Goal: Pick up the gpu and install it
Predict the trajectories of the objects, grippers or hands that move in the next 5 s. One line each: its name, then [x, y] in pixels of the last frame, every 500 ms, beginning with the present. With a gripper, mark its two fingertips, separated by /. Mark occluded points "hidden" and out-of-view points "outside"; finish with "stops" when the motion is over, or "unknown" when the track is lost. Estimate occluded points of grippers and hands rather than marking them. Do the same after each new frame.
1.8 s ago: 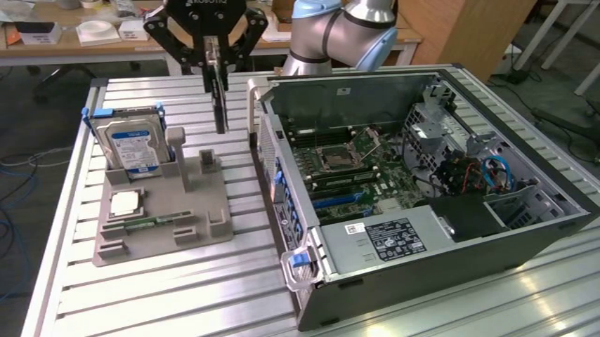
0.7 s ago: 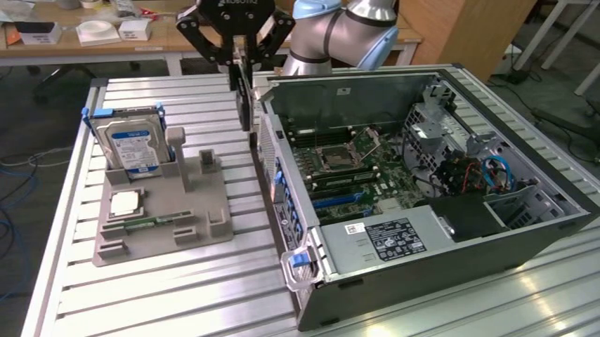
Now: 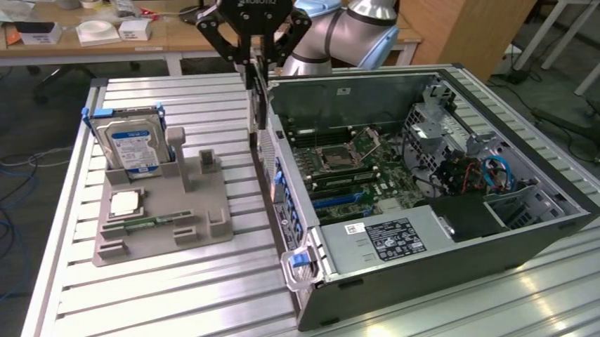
graphics card: [260, 89] [272, 88] [282, 87] [292, 86] [300, 86] [308, 85] [316, 84] [324, 84] [332, 84] [341, 83] [349, 81]
gripper: [262, 87]/[250, 87] [272, 86]/[260, 87] [282, 85]/[270, 86] [292, 84]/[280, 85] [301, 84]/[290, 85] [310, 83]/[299, 84] [318, 83]/[308, 83] [327, 82]/[316, 83] [335, 82]/[324, 82] [343, 81]/[333, 82] [351, 80]/[341, 81]

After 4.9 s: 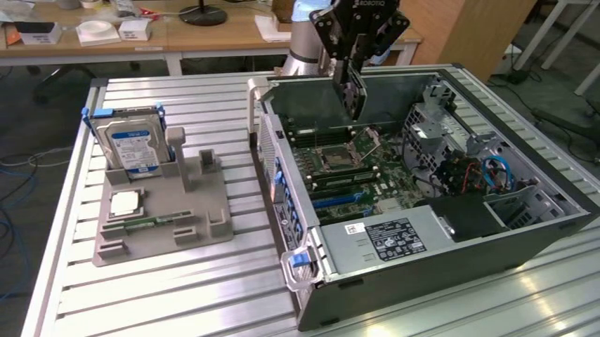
graphics card: [348, 81] [354, 81] [360, 80] [368, 80] [372, 79] stops
gripper: [349, 81]/[339, 81] [357, 80]/[347, 81] [364, 80]/[354, 80] [372, 79]/[362, 80] [379, 78]/[370, 79] stops

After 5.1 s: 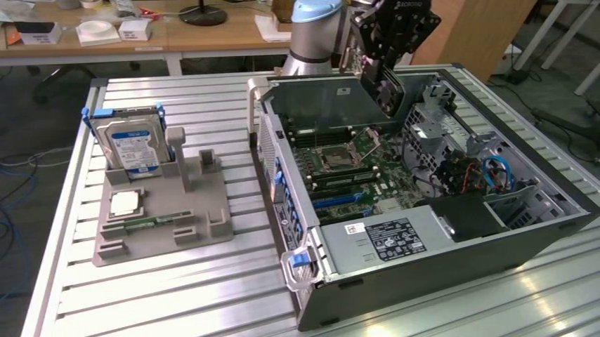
graphics card: [376, 78] [374, 77] [372, 77] [371, 77] [370, 76] [368, 76] [367, 76] [366, 76] stops

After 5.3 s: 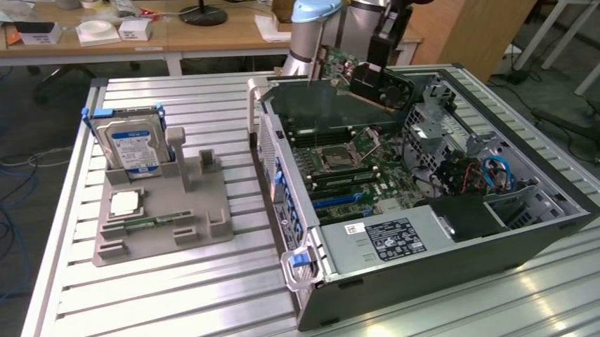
graphics card: [362, 78] [361, 79] [360, 79] [358, 80] [357, 82] [356, 83] [355, 85] [355, 86] [355, 87] [357, 89] [360, 91]

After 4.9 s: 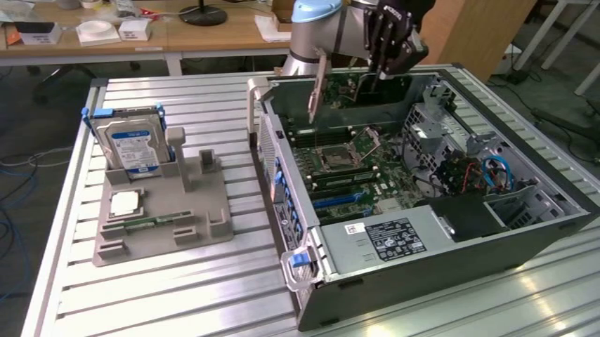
graphics card: [359, 91] [362, 93] [364, 95] [363, 97] [363, 100] [362, 102] [362, 106] [361, 110] [360, 115] [360, 119] [360, 124]
gripper: [371, 85]/[376, 91] [376, 85]/[380, 91] [375, 87]/[380, 93] [376, 90]/[379, 96] [374, 94]/[378, 100] [373, 97]/[377, 103] [373, 100]/[377, 106] [372, 104]/[376, 110] [372, 109]/[375, 115] [372, 113]/[375, 119] [372, 118]/[376, 125]

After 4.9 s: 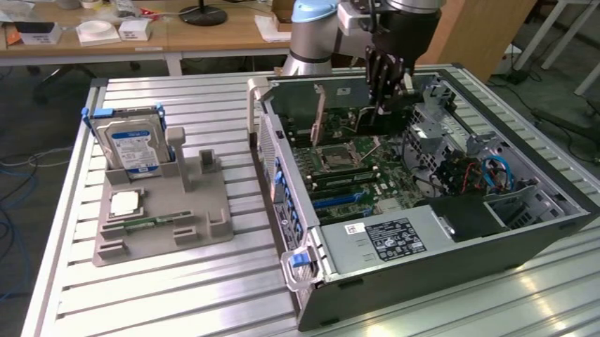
graphics card: [360, 123] [360, 128] [360, 133] [359, 137] [358, 141] [357, 146] [356, 151] [354, 155] [352, 158] [351, 162] [350, 164]
gripper: [372, 117]/[376, 124] [373, 123]/[377, 129] [374, 127]/[378, 134] [374, 131]/[377, 138] [372, 136]/[376, 143] [371, 141]/[375, 148] [370, 145]/[373, 152] [368, 149]/[371, 156] [365, 152]/[368, 159] [364, 156]/[367, 163] [364, 158]/[367, 165]

